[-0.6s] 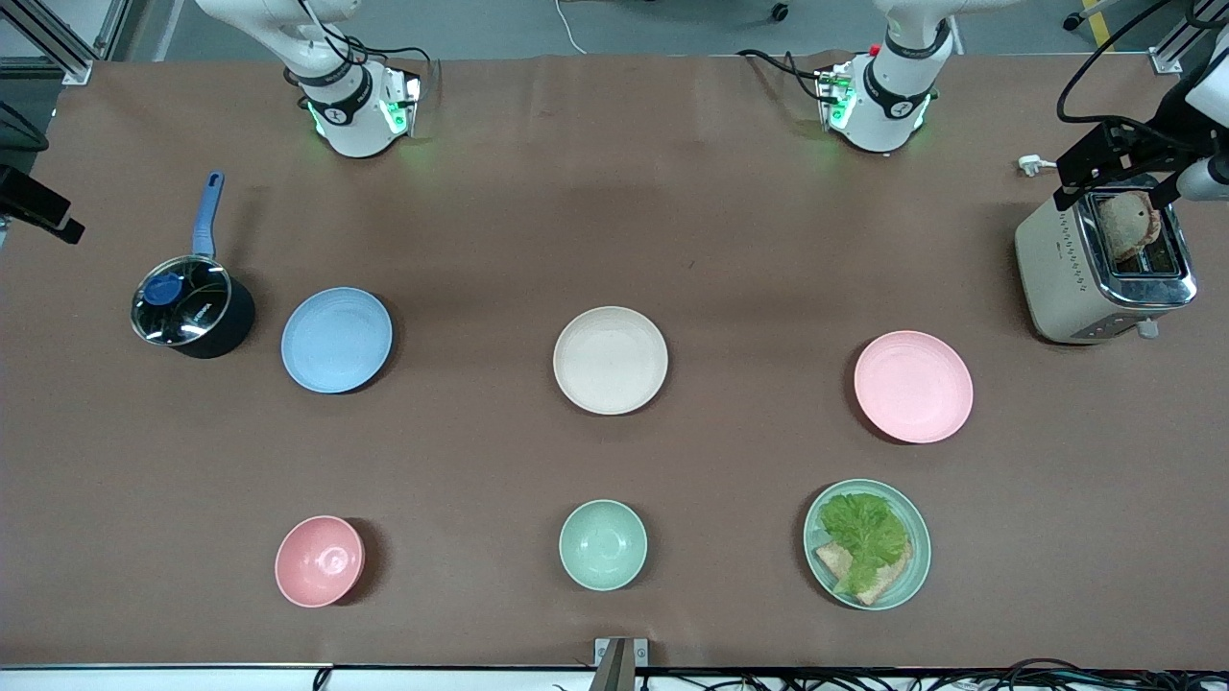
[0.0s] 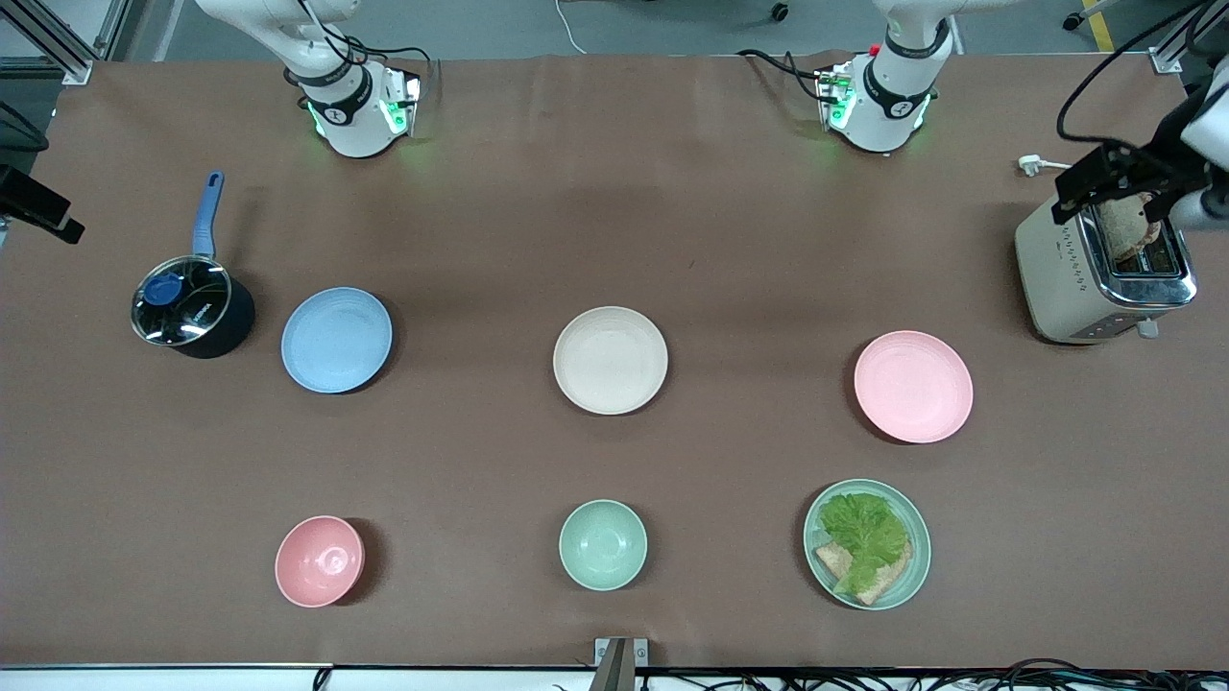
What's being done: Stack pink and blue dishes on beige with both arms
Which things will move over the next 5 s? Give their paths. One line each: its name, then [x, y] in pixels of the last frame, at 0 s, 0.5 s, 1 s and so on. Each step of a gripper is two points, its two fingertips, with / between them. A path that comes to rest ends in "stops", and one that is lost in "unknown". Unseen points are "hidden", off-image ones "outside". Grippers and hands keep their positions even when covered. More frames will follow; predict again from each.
pink plate: [912, 386] [912, 386] [912, 386] [912, 388] [910, 394] [863, 394] [751, 374] [641, 353] [622, 357] stops
blue plate: [336, 340] [336, 340] [336, 340] [336, 340] [336, 340] [336, 340] [344, 338] [311, 355] [284, 372] [407, 382] [522, 357]
robot's left gripper: [1056, 220]/[1140, 219] [1052, 344]/[1117, 349] [1011, 394]/[1058, 405] [958, 400]/[983, 407] [963, 405]/[965, 406] [929, 403]/[931, 403] [812, 371]/[814, 371] [695, 341]/[697, 341] [671, 344]/[674, 344] [683, 384]/[723, 378] [862, 408]/[939, 405]
robot's right gripper: outside/[77, 236] [46, 246]/[118, 257] [175, 348]/[231, 345] [226, 372]/[272, 361] [260, 363]/[297, 353] [279, 359]/[306, 353] [294, 355]/[303, 354] [259, 357]/[262, 357] [229, 365]/[232, 365] [350, 367]/[353, 368] [480, 341]/[483, 342]

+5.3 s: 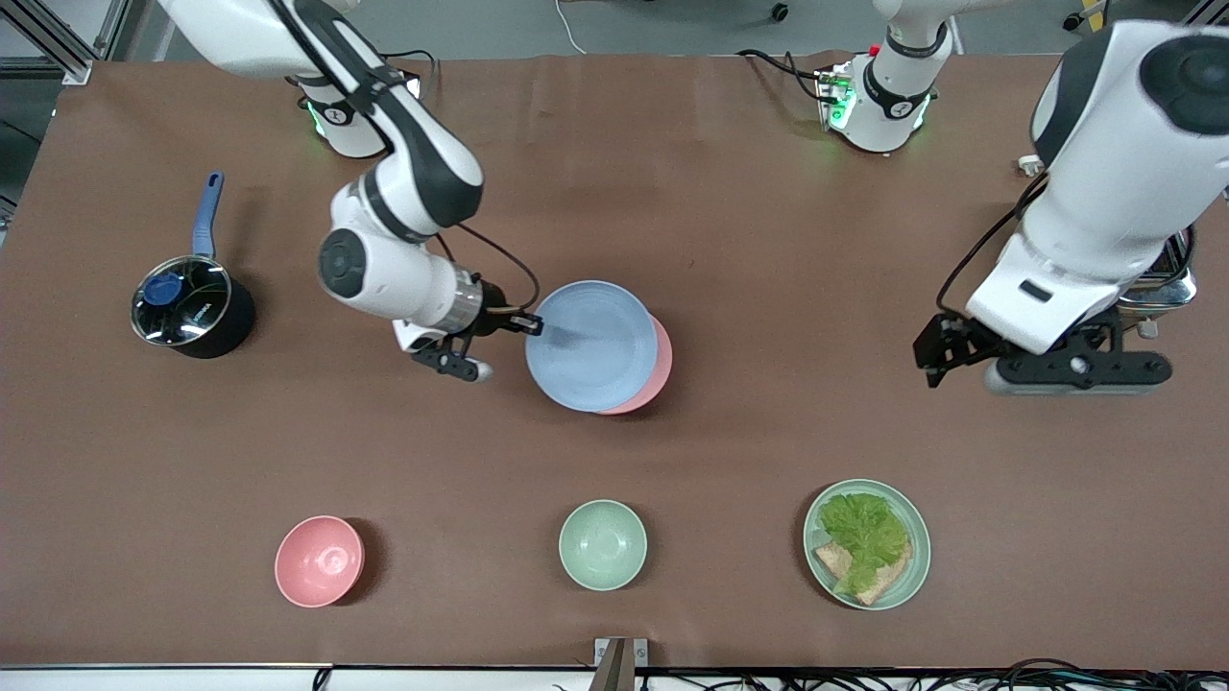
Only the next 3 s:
blue plate: [592, 345] [618, 353] stops
robot's left gripper: [933, 380]/[1018, 380] [1015, 312]/[1106, 317] [1020, 242]/[1109, 243] [1014, 228]/[1097, 226] [1018, 231]/[1102, 229] [1005, 240]/[1087, 239] [1001, 242]/[1083, 242]
robot's right gripper: [537, 328]/[540, 329] [569, 336]/[571, 337] [567, 334]/[573, 336] [536, 343]/[551, 348] [340, 324]/[393, 343] [73, 274]/[141, 292] [11, 224]/[88, 240]

